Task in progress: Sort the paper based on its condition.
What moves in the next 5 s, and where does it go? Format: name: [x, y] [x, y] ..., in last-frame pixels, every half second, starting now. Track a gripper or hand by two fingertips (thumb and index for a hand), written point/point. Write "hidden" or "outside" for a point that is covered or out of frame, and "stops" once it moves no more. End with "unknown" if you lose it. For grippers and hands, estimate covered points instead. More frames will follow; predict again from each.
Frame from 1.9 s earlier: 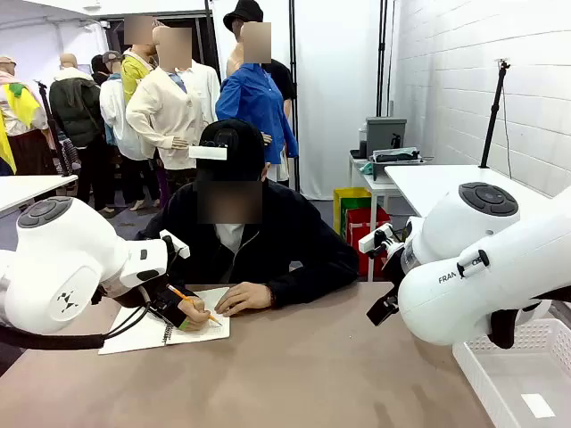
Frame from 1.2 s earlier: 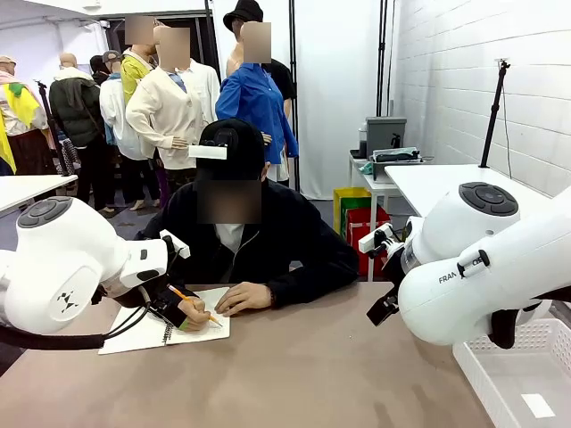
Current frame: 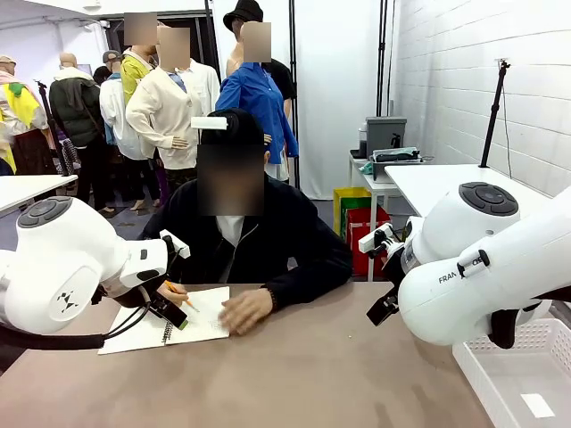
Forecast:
orange pencil: [181, 297] [174, 309] [186, 289] [188, 287] [190, 288] [190, 288] [189, 287] [188, 287] [187, 287] stops
hand on the left: [186, 294]/[188, 300] [182, 310]/[176, 324] [197, 288]/[202, 302] [196, 292]/[203, 302] [199, 292]/[204, 300] [198, 292]/[204, 300] [197, 292]/[202, 301] [196, 292]/[200, 301] [195, 292]/[200, 301] stops
hand on the right: [222, 304]/[219, 319] [225, 306]/[222, 334] [227, 303]/[219, 318] [225, 300]/[217, 313] stops
robot's left gripper: [189, 328]/[162, 309] [195, 310]/[168, 294] [164, 270]/[144, 255] [134, 235]/[116, 221] [109, 190]/[86, 179] [95, 191]/[64, 178] [95, 193]/[64, 179] [101, 188]/[73, 178] [104, 192]/[80, 181] stops
robot's right gripper: [403, 302]/[373, 323] [370, 306]/[338, 324] [367, 263]/[337, 282] [369, 207]/[340, 222] [388, 173]/[357, 186] [395, 158]/[359, 172] [394, 160]/[358, 173] [392, 150]/[356, 161] [392, 145]/[356, 156] stops

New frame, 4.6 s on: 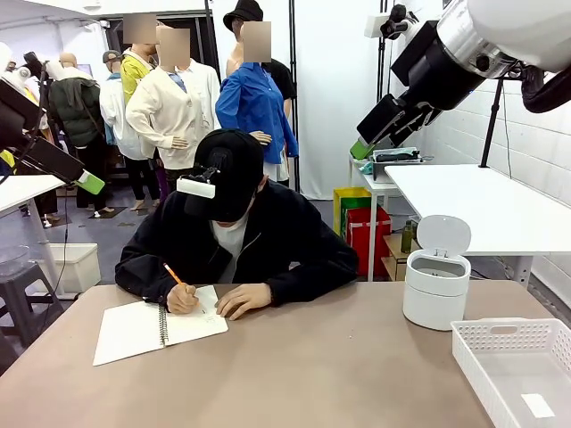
spiral notebook: [161, 325] [161, 325] [161, 325] [161, 325] [161, 325] [161, 325] [161, 324] [161, 324] [179, 323] stops
orange pencil: [184, 288] [182, 288] [181, 288] [179, 288] [178, 289] [177, 289] [167, 294] [146, 309] [155, 325] stops
white notebook sheet: [193, 315] [193, 315] [193, 315] [193, 315] [193, 315] [193, 315] [193, 315] [194, 317] [209, 323] stops
hand on the left: [194, 292]/[197, 301] [191, 294]/[195, 303] [189, 295]/[193, 304] [188, 295]/[191, 305] [186, 296]/[190, 305] [185, 296]/[189, 306] [173, 304]/[172, 315] [147, 324]/[133, 337] [154, 337]/[137, 347] [171, 311]/[160, 331] [178, 317]/[167, 335]
hand on the right: [225, 300]/[217, 313] [225, 300]/[217, 313] [225, 300]/[217, 313] [225, 300]/[217, 313] [225, 300]/[217, 313] [225, 300]/[217, 313] [224, 302]/[216, 314] [223, 305]/[215, 317] [211, 319]/[211, 336] [211, 317]/[200, 336] [226, 306]/[210, 325]

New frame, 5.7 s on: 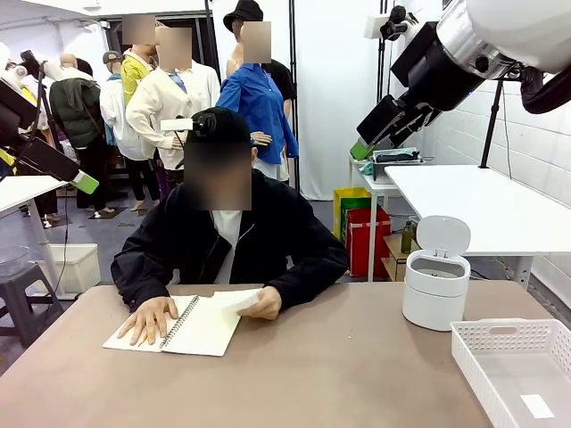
orange pencil: [154, 325] [154, 325] [154, 325] [154, 325] [154, 325] [154, 325] [154, 325] [154, 325] [154, 325] [151, 317] [142, 300]
white notebook sheet: [236, 301] [236, 303] [211, 265] [198, 272] [206, 263] hidden hidden [317, 319] [330, 337] stops
hand on the left: [176, 317]/[164, 336] [178, 309]/[163, 334] [198, 234]/[179, 259] [200, 256]/[193, 263] [196, 248]/[214, 266] [200, 252]/[216, 272] [200, 256]/[213, 274] [188, 260]/[200, 272] [171, 298]/[165, 309] [159, 314]/[146, 323] [151, 294]/[146, 304]
hand on the right: [258, 296]/[238, 313] [260, 299]/[242, 318] [227, 268]/[227, 279] [212, 259]/[209, 269] [198, 243]/[192, 251] [221, 239]/[220, 248] [255, 250]/[258, 261] [290, 299]/[305, 309] [257, 310]/[264, 320] [234, 309]/[230, 320] [232, 305]/[226, 317]

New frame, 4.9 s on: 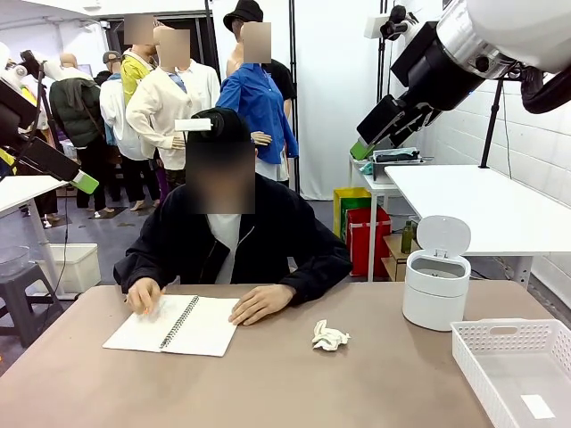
spiral notebook: [178, 325] [164, 321] [161, 320] stops
orange pencil: [146, 307] [135, 276] [165, 273] [186, 294] [191, 296] [189, 296] [188, 296] stops
white notebook sheet: [330, 337] [330, 337] [330, 337] [330, 337] [330, 337] [330, 337] [330, 337] [330, 337] [330, 337] [331, 337] [340, 331]
white notebook sheet: [208, 325] [195, 317] [192, 313] stops
hand on the left: [156, 302]/[150, 311] [139, 266]/[143, 278] [168, 271]/[179, 282] [195, 297]/[203, 307] [198, 299]/[205, 309] [196, 300]/[204, 309] [196, 300]/[203, 309] stops
hand on the right: [234, 309]/[229, 320] [224, 294]/[215, 307] [220, 296]/[210, 312] stops
robot's right gripper: [392, 145]/[356, 155] [391, 150]/[356, 160] [357, 234]/[323, 244] [351, 262]/[319, 276] [345, 311]/[317, 328] [340, 318]/[315, 338] [343, 322]/[317, 341] [341, 330]/[318, 350] [342, 335]/[319, 355] [340, 336]/[319, 354] [345, 339]/[328, 350]

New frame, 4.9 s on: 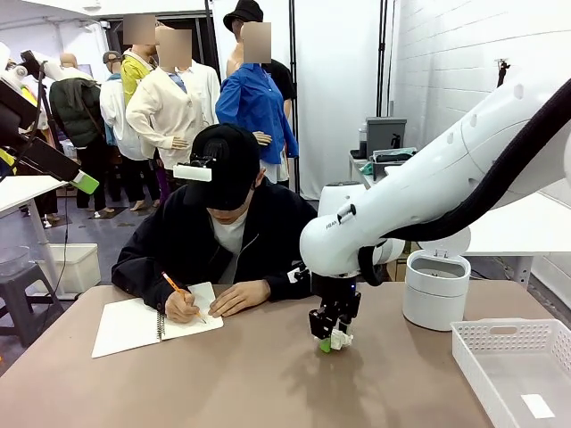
spiral notebook: [158, 320] [158, 320] [158, 320] [158, 320] [158, 320] [158, 320] [158, 320] [158, 320] [167, 322] [172, 324] [173, 324]
orange pencil: [184, 298] [186, 294] [187, 297] [186, 297] [184, 297] [182, 297] [174, 297] [166, 297] [158, 311] [155, 320] [156, 319]
white notebook sheet: [335, 337] [360, 305] [401, 252] [415, 250] [429, 248] [443, 245] [443, 257] [443, 268] [443, 273] stops
white notebook sheet: [189, 311] [189, 311] [189, 311] [189, 311] [189, 311] [189, 311] [189, 311] [189, 311] [198, 317] [204, 321] [204, 321]
hand on the left: [192, 301]/[199, 310] [193, 296]/[200, 306] [194, 300]/[201, 309] [192, 300]/[199, 309] [190, 300]/[197, 309] [188, 300]/[194, 309] [180, 302]/[182, 313] [173, 303]/[169, 318] [159, 321]/[145, 333] [159, 326]/[143, 339] [170, 315]/[160, 332]
hand on the right: [219, 298]/[209, 313] [219, 298]/[209, 313] [219, 298]/[209, 313] [219, 298]/[209, 313] [219, 298]/[209, 313] [219, 298]/[209, 313] [214, 297]/[206, 310] [210, 297]/[204, 307] [214, 301]/[215, 316] [216, 306]/[217, 323] [212, 308]/[206, 322]
robot's right gripper: [342, 340]/[325, 351] [366, 312]/[347, 321] [407, 256]/[386, 265] [443, 240]/[424, 253] [448, 243]/[429, 256] [449, 242]/[430, 255] [454, 237]/[424, 256] [434, 240]/[400, 253] [409, 249]/[376, 259] [414, 245]/[381, 255] [414, 245]/[380, 255]

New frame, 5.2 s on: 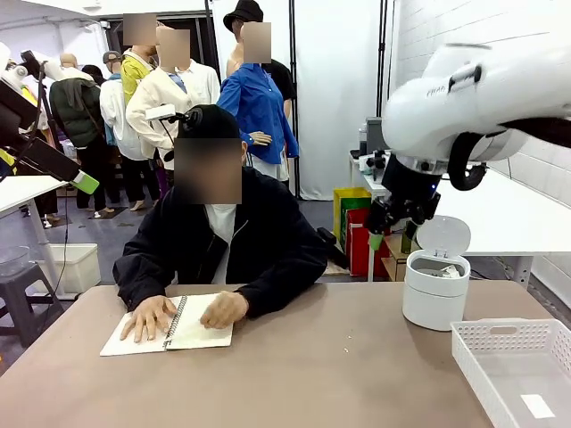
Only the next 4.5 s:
white notebook sheet: [204, 321] [205, 318] [207, 307] [214, 300] [222, 298] [227, 294] [220, 280] [213, 266] [207, 254] hidden
hand on the left: [175, 311]/[167, 330] [171, 317]/[166, 334] [171, 318]/[166, 336] [170, 313]/[160, 335] [168, 305]/[149, 334] [169, 296]/[146, 329] [180, 281]/[171, 304] [191, 266]/[195, 279] [197, 253]/[213, 260] [182, 249]/[202, 265]
hand on the right: [211, 309]/[202, 322] [215, 309]/[208, 320] [228, 297]/[214, 312] [239, 293]/[222, 308] [242, 298]/[231, 307] [242, 298]/[235, 302] [230, 279]/[220, 280] [218, 261]/[206, 257] [212, 246]/[200, 240] [228, 246]/[230, 246]
robot's right gripper: [408, 239]/[374, 248] [361, 198]/[325, 201] [353, 170]/[319, 175] [351, 152]/[317, 157] stops

